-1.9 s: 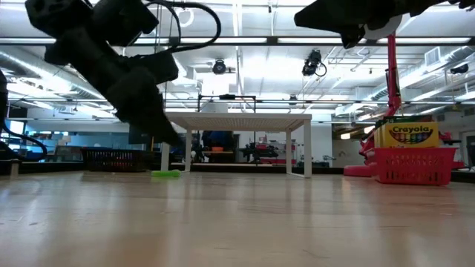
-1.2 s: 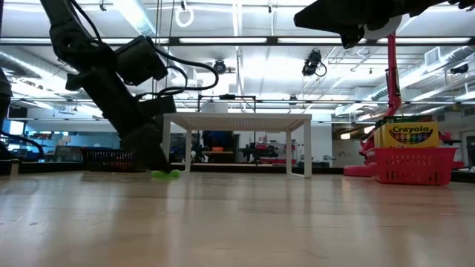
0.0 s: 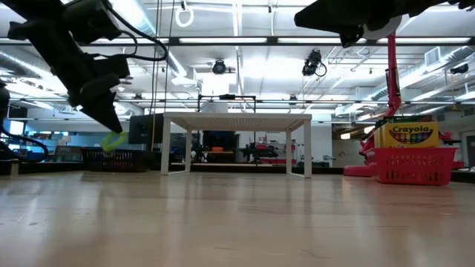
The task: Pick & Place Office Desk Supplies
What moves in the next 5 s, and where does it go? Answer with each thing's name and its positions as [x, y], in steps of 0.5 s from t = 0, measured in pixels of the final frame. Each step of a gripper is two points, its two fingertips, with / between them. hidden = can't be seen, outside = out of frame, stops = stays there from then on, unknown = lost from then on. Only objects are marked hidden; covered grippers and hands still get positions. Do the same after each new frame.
tan rubber bands: hidden hidden hidden hidden hidden hidden hidden hidden hidden [317, 126] [220, 100]
robot's left gripper: [120, 132]/[120, 132] [123, 127]/[124, 127] [124, 121]/[130, 121] [150, 68]/[150, 67] [135, 68]/[134, 68] [139, 81]/[139, 81] [141, 87]/[141, 87] [142, 91]/[142, 90] [142, 91]/[142, 91] [153, 88]/[150, 83] [190, 93]/[185, 80]
robot's right gripper: [297, 21]/[296, 22] [296, 17]/[296, 17] [297, 13]/[297, 14] outside [343, 14]/[343, 14] outside outside outside outside [305, 99]/[305, 99] [225, 77]/[225, 77]

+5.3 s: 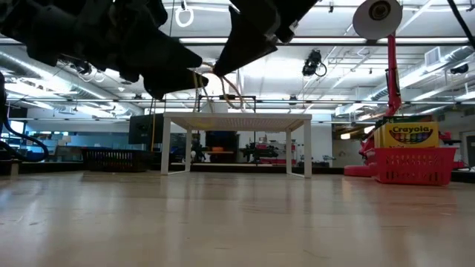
tan rubber bands: [217, 94] [199, 81] [130, 59] [89, 46] hidden hidden hidden hidden hidden hidden hidden
robot's left gripper: [207, 81]/[200, 61] [215, 88]/[213, 82] [195, 74]/[195, 74] outside outside outside [67, 36]/[62, 32] [175, 53]/[175, 52] [152, 62]/[152, 61] [148, 63]/[148, 62] [135, 74]/[135, 74]
robot's right gripper: [222, 74]/[222, 74] [206, 60]/[206, 60] outside/[234, 4] [237, 25]/[238, 25] [236, 25]/[236, 25] [224, 17]/[224, 17] [214, 48]/[214, 48] [293, 60]/[293, 60] [345, 51]/[345, 51] [368, 68]/[368, 68] [367, 75]/[367, 75]

